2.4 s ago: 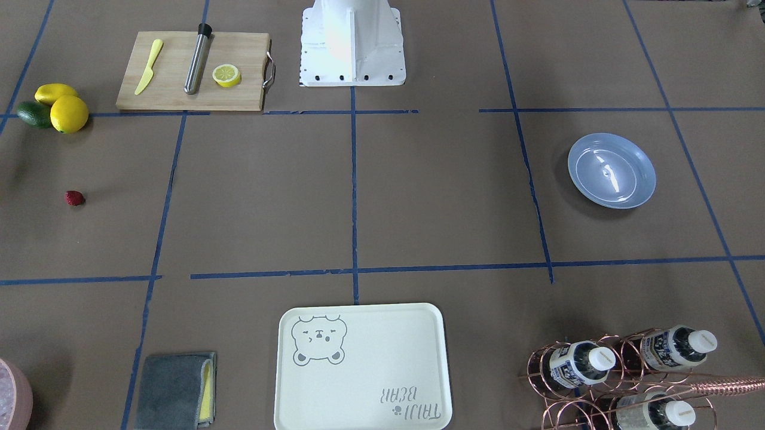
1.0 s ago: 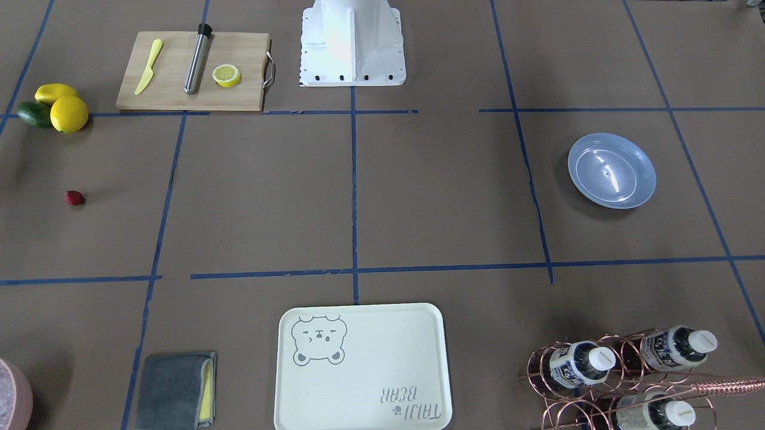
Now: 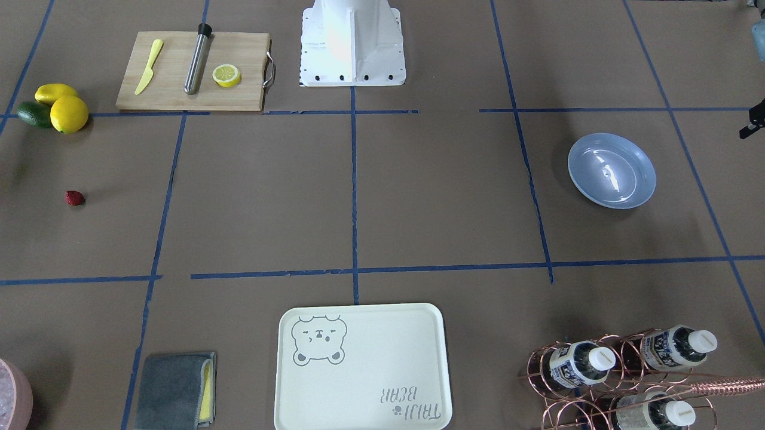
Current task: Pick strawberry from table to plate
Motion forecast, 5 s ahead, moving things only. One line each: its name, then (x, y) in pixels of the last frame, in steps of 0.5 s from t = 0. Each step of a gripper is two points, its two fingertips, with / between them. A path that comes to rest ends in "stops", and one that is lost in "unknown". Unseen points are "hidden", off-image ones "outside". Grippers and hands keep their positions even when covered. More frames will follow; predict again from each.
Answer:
blue plate: (612, 171) (612, 171) (612, 171) (612, 171) (609, 168) (606, 164) (573, 160) (483, 156) (424, 162) (367, 170) (345, 176)
robot's left gripper: outside/(742, 137) (723, 166)/(688, 150) (666, 176)/(633, 159) (656, 176)/(629, 165) (649, 175)/(634, 170) (645, 174)/(636, 171) (618, 166)/(616, 166) (529, 160)/(528, 159) (407, 155)/(405, 155) (383, 166)/(381, 166) (389, 174)/(387, 174)

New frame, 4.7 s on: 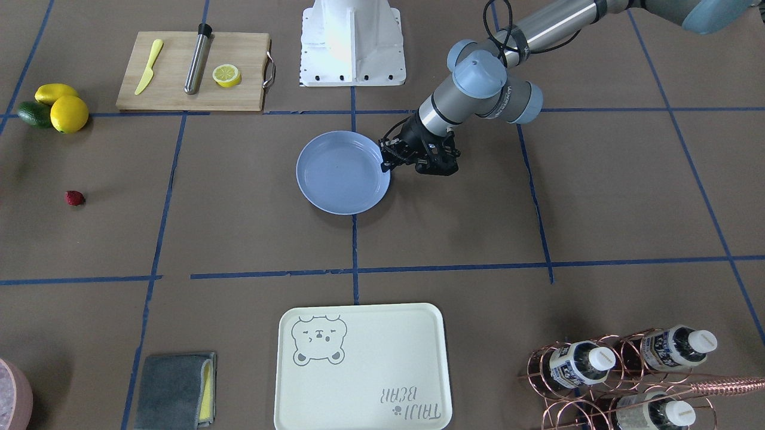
red strawberry: (74, 198) (74, 198) (74, 198) (74, 198) (74, 198) (74, 198) (74, 198) (74, 198) (79, 196) (83, 194) (170, 186)
robot's left gripper: (385, 169)/(383, 169) (390, 174)/(388, 174) (393, 173)/(391, 173) (396, 173)/(393, 173) (400, 167)/(387, 166) (405, 153)/(389, 151) (408, 152)/(390, 150) (410, 154)/(391, 152) stops
robot's right gripper: outside outside outside outside outside (27, 160)/outside (77, 181)/(36, 184) (95, 194)/(55, 196) (95, 199)/(64, 201) (93, 197)/(78, 198) (168, 194)/(155, 194)

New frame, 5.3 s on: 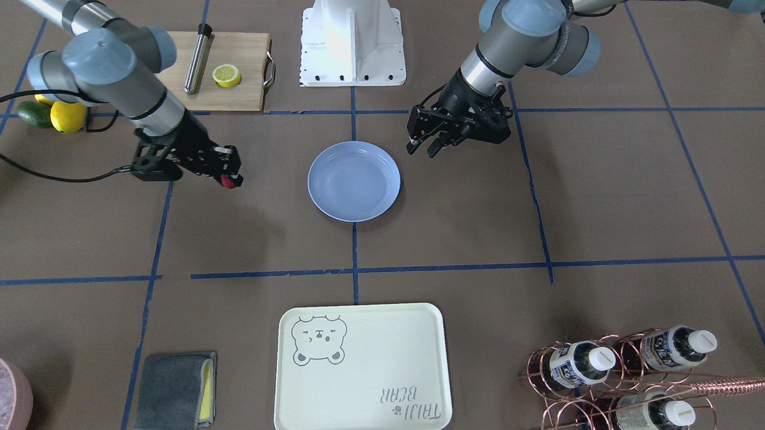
red strawberry: (228, 180) (305, 170) (345, 170) (351, 179) stops
robot's left gripper: (429, 154)/(409, 151) (460, 153)/(441, 149) (501, 153)/(482, 149) (509, 155)/(488, 150) (508, 155)/(488, 150) (508, 155)/(488, 150) (510, 154)/(490, 150) (553, 158)/(530, 152) (660, 158)/(635, 148) outside/(758, 156) outside
robot's right gripper: (240, 184)/(227, 184) (331, 164)/(317, 163) (358, 177)/(344, 174) (359, 185)/(346, 182) (359, 186)/(345, 183) (374, 183)/(337, 177) (358, 173)/(319, 167) (238, 161)/(195, 161) (67, 165)/(15, 171) outside outside

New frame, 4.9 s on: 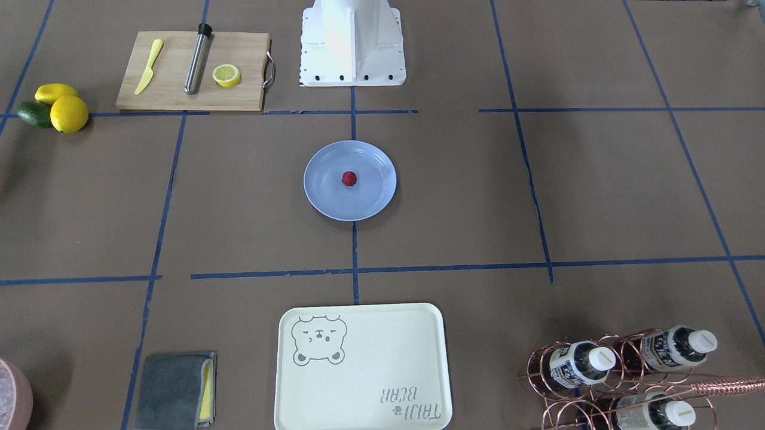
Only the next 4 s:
robot's left gripper: outside outside outside/(759, 118) outside/(755, 116) outside/(759, 119) outside stops

